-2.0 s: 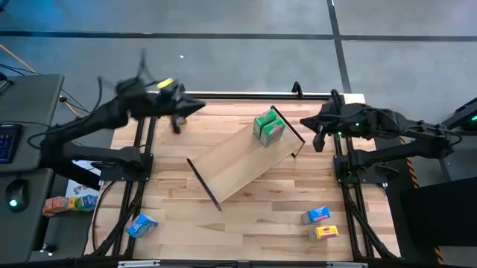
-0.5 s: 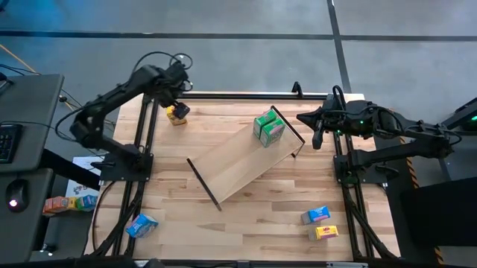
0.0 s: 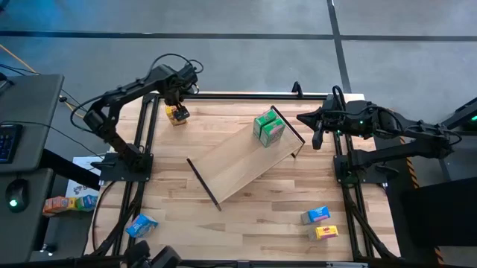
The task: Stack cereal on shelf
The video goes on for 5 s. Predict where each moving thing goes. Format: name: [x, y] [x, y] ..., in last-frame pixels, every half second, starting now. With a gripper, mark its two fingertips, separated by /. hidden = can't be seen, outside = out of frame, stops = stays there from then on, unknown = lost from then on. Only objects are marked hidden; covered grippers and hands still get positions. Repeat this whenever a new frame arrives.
yellow cereal box: [176, 115] [176, 115] [175, 115] [183, 106] [211, 127] [228, 144] [234, 147] [238, 145] [241, 144] stops
robot's left gripper: [170, 101]/[178, 113] [170, 104]/[177, 115] [172, 108]/[177, 116] [177, 101]/[182, 106] [206, 114]/[210, 119] [221, 135]/[226, 142] [227, 138]/[231, 145] [230, 135]/[234, 145] [234, 126]/[239, 137] [216, 92]/[218, 96] [200, 100]/[200, 100]
robot's right gripper: [296, 117]/[296, 117] [296, 117]/[296, 117] [295, 118]/[295, 118] [293, 119]/[293, 119] [295, 119]/[295, 119] [295, 119]/[295, 119] [295, 120]/[295, 119] [295, 120]/[295, 120] [295, 120]/[295, 120] [286, 136]/[286, 136] [250, 161]/[250, 161]

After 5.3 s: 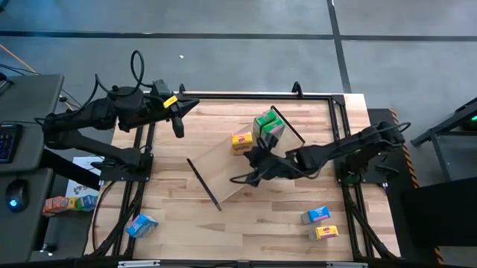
robot's left gripper: [199, 100]/[199, 100] [199, 100]/[199, 100] [199, 100]/[199, 100] [201, 100]/[201, 100] [203, 102]/[203, 102] [203, 102]/[203, 102] [197, 100]/[197, 100] [200, 101]/[200, 101] [201, 99]/[201, 99] [194, 102]/[194, 102] [198, 126]/[198, 126]
robot's right gripper: [243, 154]/[243, 154] [248, 148]/[248, 148] [247, 147]/[247, 147] [241, 151]/[241, 151] [238, 151]/[238, 151] [245, 153]/[245, 153] [282, 148]/[282, 148] [277, 137]/[277, 137] [278, 132]/[278, 132] [285, 129]/[285, 129] [290, 117]/[290, 117]

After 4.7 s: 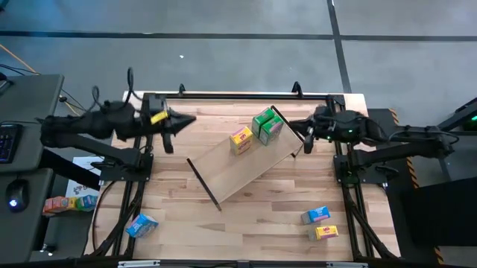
blue cereal box: [315, 216] [315, 216] [315, 216] [315, 216] [315, 216] [315, 216] [314, 215] [307, 208] [299, 202] [278, 191] [235, 173]
robot's right gripper: [288, 123]/[288, 123] [290, 114]/[290, 114] [295, 123]/[291, 112] [309, 193]/[307, 183] [321, 225]/[318, 206] [318, 221]/[316, 201] [319, 222]/[315, 202] [318, 221]/[314, 204] [320, 216]/[317, 207] [276, 177]/[276, 168] [244, 175]/[244, 167]

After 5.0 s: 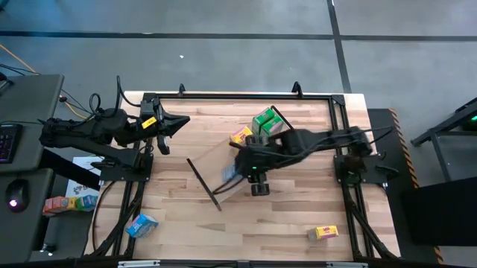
blue cereal box: [235, 173] [237, 169] [238, 167] [238, 167] [238, 167] [238, 167] [233, 167] [231, 166] [229, 165] [223, 166] [222, 166]
robot's right gripper: [244, 175]/[244, 167] [242, 173]/[241, 164] [239, 173]/[238, 160] [245, 170]/[243, 156] [271, 164]/[271, 164] [256, 168]/[256, 168] [245, 169]/[245, 169] [239, 160]/[239, 160] [243, 168]/[243, 168] [235, 165]/[235, 165] [237, 164]/[237, 164]

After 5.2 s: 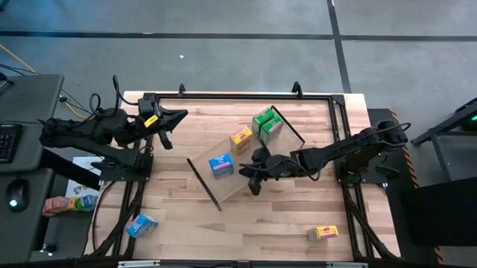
robot's right gripper: [239, 171]/[239, 171] [235, 173]/[235, 173] [231, 173]/[231, 173] [229, 166]/[229, 166] [223, 172]/[223, 172] [223, 171]/[223, 171] [257, 175]/[257, 175] [274, 185]/[274, 181] [292, 212]/[290, 199] [323, 241]/[319, 223] [326, 245]/[323, 227]

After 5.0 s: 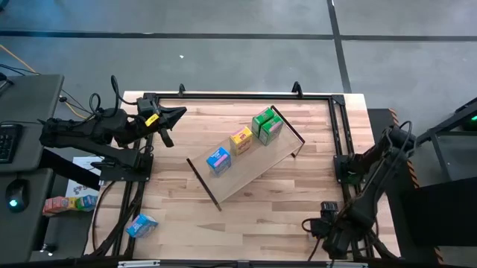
yellow cereal box: hidden hidden hidden [290, 217] hidden hidden hidden [253, 157] [253, 157] [252, 155] [251, 153]
robot's right gripper: [326, 245]/[323, 227] [325, 243]/[322, 227] [324, 238]/[322, 229] [288, 209]/[287, 203] [265, 160]/[265, 155] [261, 164]/[260, 158] [255, 162]/[254, 150] [254, 153]/[252, 139] [277, 161]/[276, 159] [257, 176]/[257, 176] [258, 166]/[258, 166]

